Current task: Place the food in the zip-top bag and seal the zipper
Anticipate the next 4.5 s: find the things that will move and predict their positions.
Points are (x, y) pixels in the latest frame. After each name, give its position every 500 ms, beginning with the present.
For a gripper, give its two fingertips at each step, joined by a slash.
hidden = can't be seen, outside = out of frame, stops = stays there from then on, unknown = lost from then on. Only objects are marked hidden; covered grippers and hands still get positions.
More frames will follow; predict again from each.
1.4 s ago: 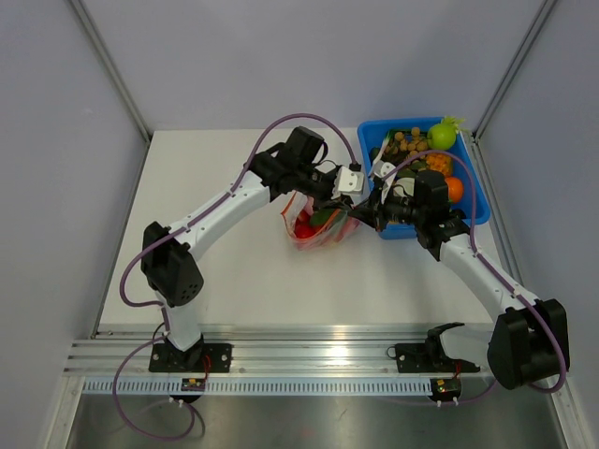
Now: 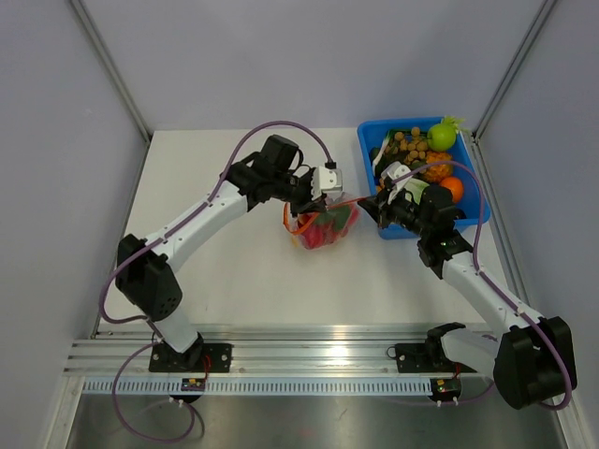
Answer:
clear zip-top bag of toy food: (321, 222) (319, 222) (317, 223) (316, 224) (315, 220) (311, 208) (295, 191) (299, 211) (302, 221) (302, 221)
robot's left gripper: (325, 209)/(325, 209) (311, 211)/(311, 211) (293, 213)/(293, 214) (277, 206)/(277, 207) (260, 205)/(261, 205) (259, 195)/(259, 196) (244, 155)/(255, 167) (234, 150)/(261, 169) (220, 169)/(252, 177) (209, 198)/(241, 200)
robot's right gripper: (360, 200)/(360, 200) (360, 198)/(360, 198) (360, 199)/(360, 199) (361, 197)/(361, 197) (363, 196)/(363, 196) (357, 185)/(357, 185) (335, 164)/(343, 157) (350, 175)/(377, 159) (391, 191)/(424, 196) (410, 206)/(444, 216)

